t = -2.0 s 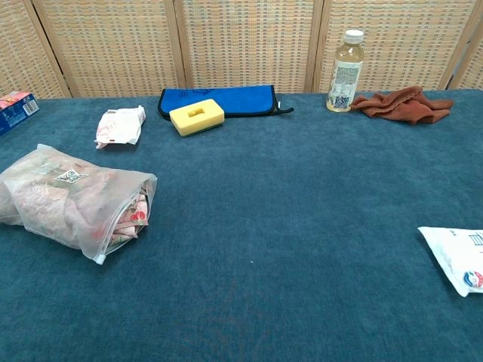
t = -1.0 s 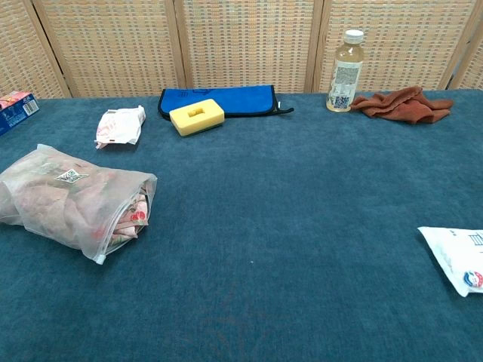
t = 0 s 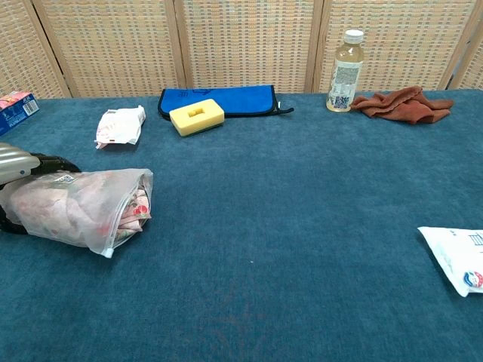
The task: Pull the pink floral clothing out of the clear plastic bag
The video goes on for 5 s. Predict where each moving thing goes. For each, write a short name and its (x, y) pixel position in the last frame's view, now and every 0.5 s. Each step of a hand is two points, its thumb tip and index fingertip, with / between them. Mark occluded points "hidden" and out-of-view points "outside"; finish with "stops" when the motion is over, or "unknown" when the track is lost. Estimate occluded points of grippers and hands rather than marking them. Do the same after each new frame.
clear plastic zip bag: (76, 208) (64, 190) (133, 94) (211, 82) (237, 72) (270, 72) (295, 67) (307, 67) (310, 64) (298, 68) (270, 97)
pink floral clothing: (78, 208) (73, 190) (139, 90) (220, 79) (247, 66) (279, 64) (300, 60) (310, 61) (313, 59) (305, 62) (285, 92)
left robot hand: (29, 232)/(82, 173) (36, 216)/(78, 173) (120, 139)/(136, 80) (192, 129)/(210, 71) (220, 122)/(237, 60) (254, 119)/(270, 58) (275, 117)/(291, 56) (286, 119)/(301, 57) (286, 116)/(301, 54) (271, 117)/(290, 55) (234, 139)/(261, 76)
right robot hand: outside outside outside outside outside (385, 17)/(394, 0) (369, 20)/(374, 0) (358, 27)/(361, 2) (354, 30)/(355, 5) (347, 41)/(346, 13) (331, 72)/(330, 41)

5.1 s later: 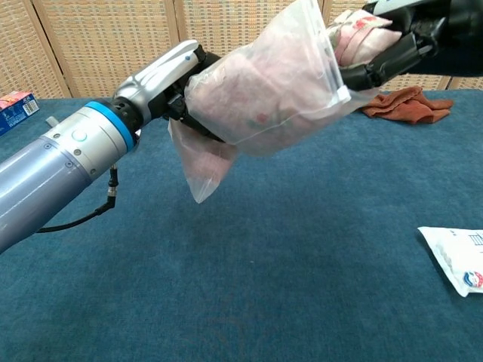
clear plastic zip bag: (264, 103) (259, 159) (281, 207) (283, 209) (284, 210) (283, 210) (284, 209) (286, 209) (253, 194) (171, 164) (45, 152)
pink floral clothing: (281, 98) (275, 156) (294, 203) (297, 206) (298, 207) (297, 206) (298, 206) (301, 205) (313, 187) (340, 149) (385, 158)
left robot hand: (226, 143)/(255, 80) (185, 178)/(220, 110) (147, 194)/(188, 115) (168, 195)/(192, 160) (198, 192)/(214, 172) (206, 199)/(218, 183) (207, 201)/(216, 186) (207, 200)/(211, 187) (172, 178)/(173, 167) (89, 130)/(88, 121) outside
right robot hand: (328, 78)/(327, 47) (328, 152)/(319, 114) (361, 198)/(336, 157) (366, 205)/(333, 158) (366, 206)/(332, 158) (365, 205)/(331, 158) (366, 204)/(331, 157) (369, 203)/(334, 157) (384, 183)/(354, 142) (417, 140)/(395, 107) (461, 124)/(440, 91)

